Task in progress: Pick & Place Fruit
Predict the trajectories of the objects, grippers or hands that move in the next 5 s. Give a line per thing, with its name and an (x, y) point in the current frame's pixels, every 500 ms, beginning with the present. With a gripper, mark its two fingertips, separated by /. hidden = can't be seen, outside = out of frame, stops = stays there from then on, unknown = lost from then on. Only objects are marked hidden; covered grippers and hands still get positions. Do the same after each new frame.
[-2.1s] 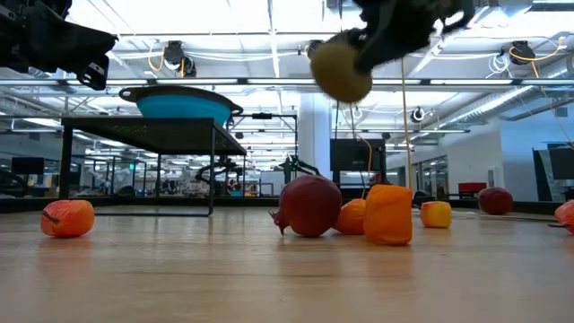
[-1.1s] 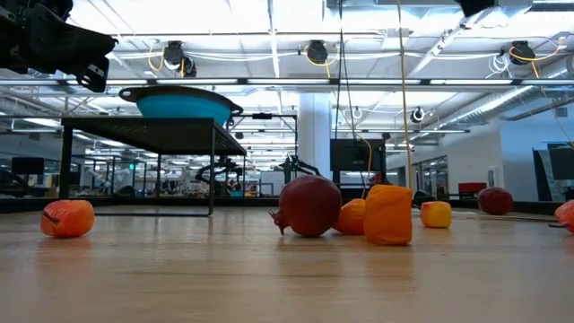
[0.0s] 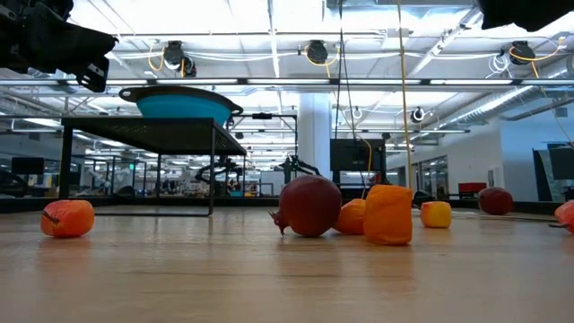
yellow-brown oval fruit: hidden hidden hidden (334, 35) (320, 52) (320, 55) (323, 49) (324, 56) (322, 63) stops
robot's left gripper: (114, 42)/(111, 39) (114, 41)/(111, 38) (123, 23)/(120, 20) (161, 24)/(159, 21) (207, 25)/(207, 21) (256, 14)/(256, 10) (278, 15)/(278, 11) (278, 17)/outside (287, 59)/(298, 28) (289, 55)/(300, 27) (314, 59)/(329, 34)
robot's right gripper: outside outside (346, 8)/(342, 14) (333, 43)/(335, 39) (318, 62)/(321, 55) (320, 62)/(323, 55) (324, 56)/(325, 50) (323, 61)/(326, 55) (320, 68)/(325, 61) (318, 75)/(324, 67) (318, 73)/(323, 66)

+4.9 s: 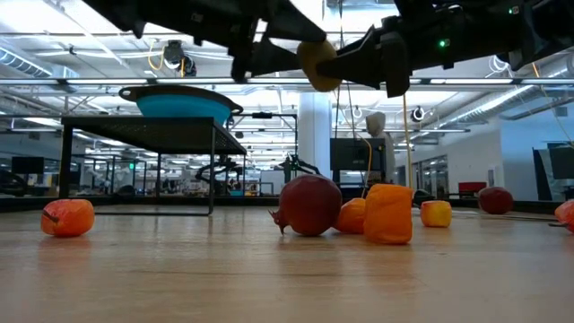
yellow-brown oval fruit: (319, 65) (319, 69) (319, 74) (306, 85) (294, 65) (301, 36) (312, 6) hidden hidden hidden hidden
robot's left gripper: (308, 59)/(323, 34) (313, 67)/(329, 45) (313, 68)/(324, 55) (302, 81)/(315, 71) (291, 63)/(303, 52) (288, 32)/(298, 16) (302, 2)/outside outside outside outside outside
robot's right gripper: (317, 71)/(323, 64) (318, 75)/(323, 67) (319, 80)/(324, 73) (324, 99)/(331, 83) (343, 115)/(347, 99) (353, 107)/(353, 106) (395, 52)/(395, 52) (456, 20)/(456, 20) (472, 18)/(472, 18) (468, 27)/(468, 27) (481, 54)/(481, 54)

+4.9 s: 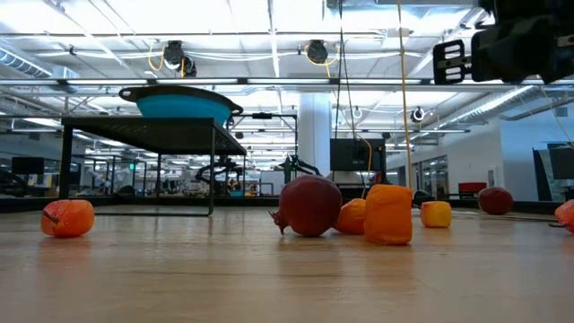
yellow-brown oval fruit: hidden hidden (270, 39) (233, 58) (187, 84) hidden hidden hidden hidden hidden hidden
robot's left gripper: outside outside (278, 10)/outside (227, 63)/(238, 53) (183, 84)/(196, 81) (181, 96)/(194, 89) (188, 106)/(201, 100) (191, 105)/(203, 99) (185, 93)/(201, 84) (182, 77)/(196, 61) (207, 44)/(212, 21)
robot's right gripper: (478, 52)/(478, 52) (489, 44)/(489, 44) (445, 65)/(445, 65) (446, 74)/(446, 74) (447, 75)/(447, 75) (447, 75)/(447, 75) (447, 75)/(447, 75) (447, 75)/(447, 75) (447, 75)/(447, 75) (447, 75)/(447, 75) (449, 83)/(449, 83)

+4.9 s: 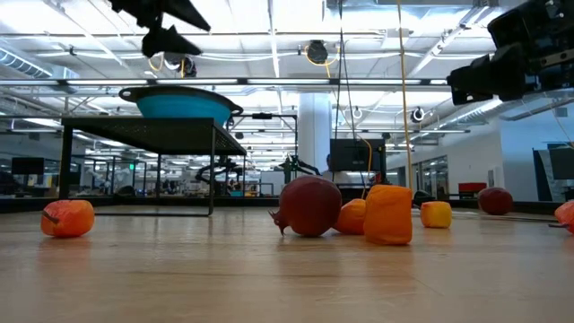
robot's left gripper: (202, 53)/(209, 30) (216, 35)/(217, 19) (208, 2)/outside (151, 5)/(150, 3) (120, 47)/(120, 46) (116, 68)/(116, 68) (119, 85)/(120, 84) (82, 123)/(82, 123) (51, 151)/(53, 150) (39, 155)/(80, 145) (27, 191)/(91, 183)

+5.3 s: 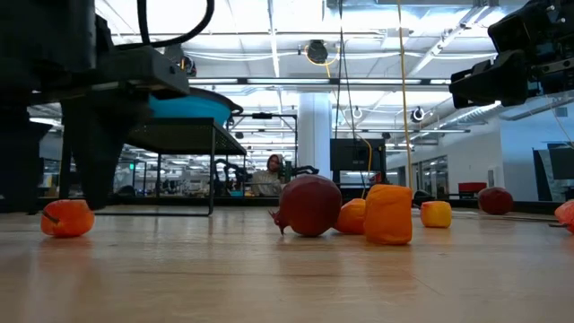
red-orange apple with stem: (67, 218) (67, 218) (66, 218) (66, 215) (91, 195) (182, 2) hidden hidden hidden hidden hidden
robot's left gripper: (30, 207)/(95, 203) (36, 210)/(88, 207) (41, 220)/(85, 217) (54, 229)/(85, 226) (81, 206)/(98, 203) (199, 10)/outside outside outside outside outside outside

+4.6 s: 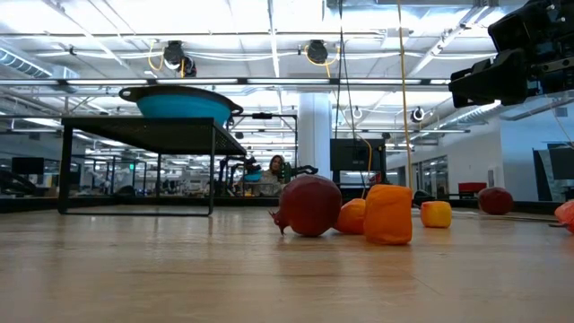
red-orange apple with stem: hidden hidden (228, 26) (230, 19) (208, 29) (192, 51) (186, 83) hidden hidden hidden hidden
robot's left gripper: outside (206, 29)/(206, 3) (237, 39)/(241, 34) (244, 25)/(249, 29) (208, 30)/(213, 32) (194, 61)/(200, 62) (187, 92)/(192, 92) (181, 112)/(186, 111) (176, 114)/(182, 113) (174, 114)/(183, 113) (177, 92)/(187, 88)

